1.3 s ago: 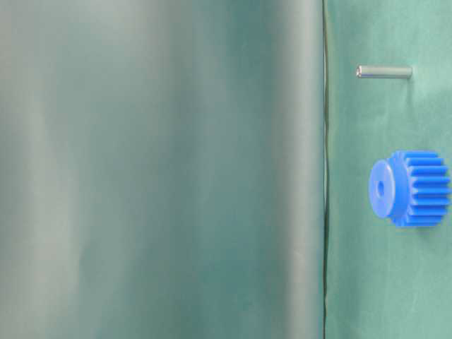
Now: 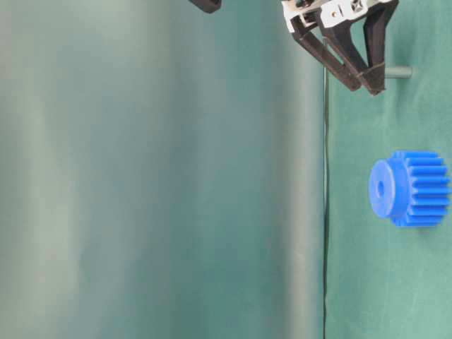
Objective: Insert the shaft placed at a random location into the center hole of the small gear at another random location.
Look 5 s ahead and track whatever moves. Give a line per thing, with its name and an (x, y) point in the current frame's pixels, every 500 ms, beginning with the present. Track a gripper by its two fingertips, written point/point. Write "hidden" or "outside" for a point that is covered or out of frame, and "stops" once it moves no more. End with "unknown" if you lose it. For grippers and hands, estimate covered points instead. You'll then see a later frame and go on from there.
silver metal shaft: (384, 72) (364, 73) (344, 73) (324, 74) (318, 147) (321, 195) (370, 190) (387, 188) (395, 187) stops
black and white robot gripper: (377, 92)/(355, 88) (353, 91)/(336, 89) (329, 91)/(317, 89) (305, 91)/(299, 90) (297, 164)/(291, 162) (298, 214)/(292, 211) (348, 210)/(340, 208) (365, 208)/(357, 205) (375, 207)/(363, 203) (380, 207)/(361, 202) (316, 190)/(296, 184)

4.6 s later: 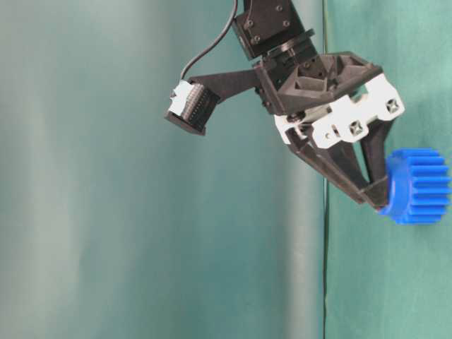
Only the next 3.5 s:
black and white robot gripper: (381, 207)/(361, 201) (301, 186)/(282, 180) (242, 122)/(225, 121) (227, 39)/(214, 47) outside outside outside outside

